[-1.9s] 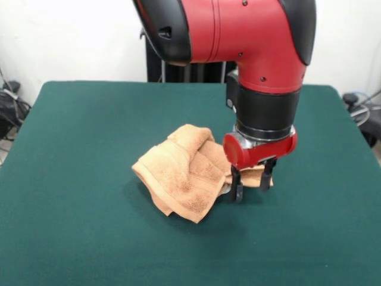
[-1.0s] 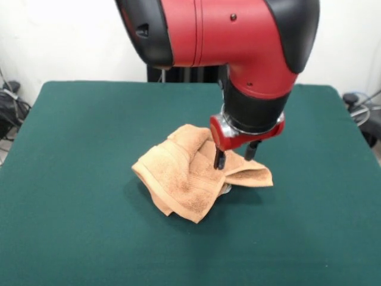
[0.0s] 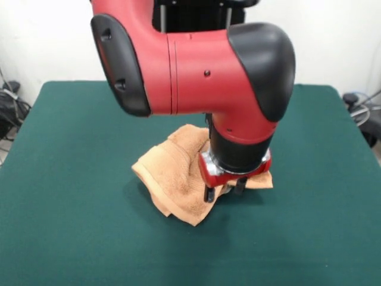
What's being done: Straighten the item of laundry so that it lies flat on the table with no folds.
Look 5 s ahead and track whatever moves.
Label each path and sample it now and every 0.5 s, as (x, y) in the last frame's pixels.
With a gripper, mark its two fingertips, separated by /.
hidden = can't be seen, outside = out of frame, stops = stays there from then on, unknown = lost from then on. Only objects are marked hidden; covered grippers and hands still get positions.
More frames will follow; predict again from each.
gripper: (234, 194)/(213, 201) (227, 208)/(205, 215) (218, 221)/(195, 228) (216, 226)/(192, 232) (216, 227)/(192, 233) (210, 235)/(185, 241) (197, 247)/(171, 253) (197, 249)/(172, 256) (202, 248)/(177, 255) (204, 244)/(181, 251) (204, 244)/(182, 251)

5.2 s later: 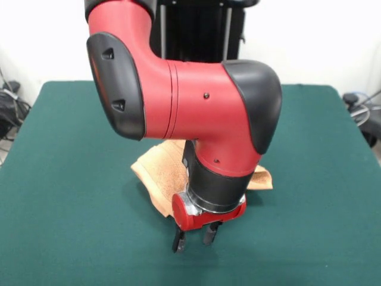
orange towel: (194, 173) (194, 173) (194, 173) (194, 171) (192, 167) (192, 165) (192, 165) (190, 163) (188, 161) (186, 159) (185, 156)
gripper: (203, 244)/(181, 251) (202, 244)/(181, 251) (201, 244)/(179, 251) (192, 231)/(170, 237) (190, 208)/(168, 215) (185, 199)/(164, 205) (186, 196)/(165, 202) (178, 193)/(157, 199) (174, 185)/(153, 191) (174, 177)/(154, 182) (176, 164)/(156, 170)

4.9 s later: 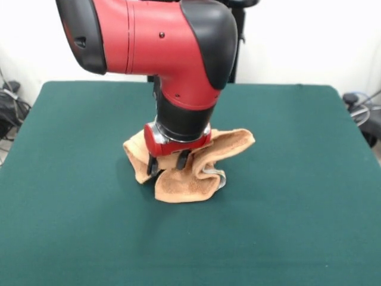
orange towel: (185, 157) (184, 153) (182, 148) (180, 145) (180, 145) (178, 147) (177, 148) (177, 148) (177, 148) stops
gripper: (176, 167)/(155, 173) (177, 148)/(157, 153) (173, 122)/(151, 127) (171, 113)/(150, 117) (170, 108)/(149, 112) (179, 84)/(158, 88) (181, 78)/(159, 82) (182, 90)/(161, 94) (174, 103)/(153, 108) (168, 112)/(147, 117) (168, 113)/(148, 117)

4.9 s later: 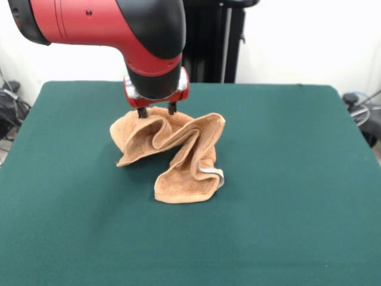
orange towel: (175, 150) (175, 151) (172, 153) (169, 157) (167, 159) (166, 160) (165, 161) stops
gripper: (168, 113)/(148, 117) (169, 113)/(148, 118) (166, 121)/(145, 125) (165, 140)/(144, 144) (161, 151)/(140, 155) (158, 156)/(138, 160) (155, 161)/(134, 165) (151, 165)/(130, 169) (150, 165)/(130, 169) (150, 166)/(130, 170) (145, 168)/(137, 169)

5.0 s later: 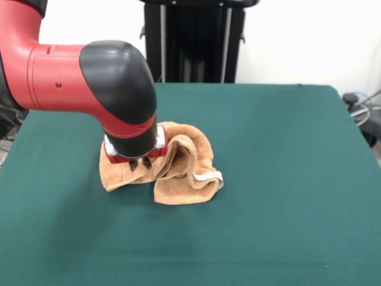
orange towel: (164, 162) (164, 162) (164, 163) (184, 159) (211, 150) (225, 142) (206, 149) (183, 158) (159, 172) (140, 190) (129, 201)
gripper: (146, 167)/(136, 169) (142, 168)/(141, 169) (144, 163)/(142, 163) (171, 140)/(170, 140) (240, 104)/(238, 104) (249, 92)/(248, 92) (175, 118)/(174, 118) (135, 128)/(134, 128) (106, 142)/(104, 143) (77, 170)/(76, 170) (55, 199)/(53, 200)

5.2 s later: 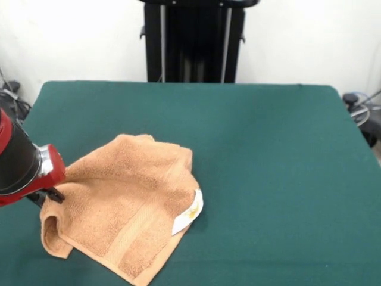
orange towel: (125, 206) (127, 205) (129, 204) (124, 196) (92, 183) (79, 176) (79, 176) (80, 179) (85, 185) (89, 191) (90, 192)
gripper: (57, 203)/(55, 204) (63, 206)/(62, 207) (68, 194)/(66, 194) (68, 162)/(67, 162) (43, 134)/(42, 135) (34, 127)/(33, 128) (36, 129)/(34, 130) (48, 154)/(47, 155) (78, 191)/(76, 191) (101, 208)/(99, 209) (105, 208)/(103, 209)

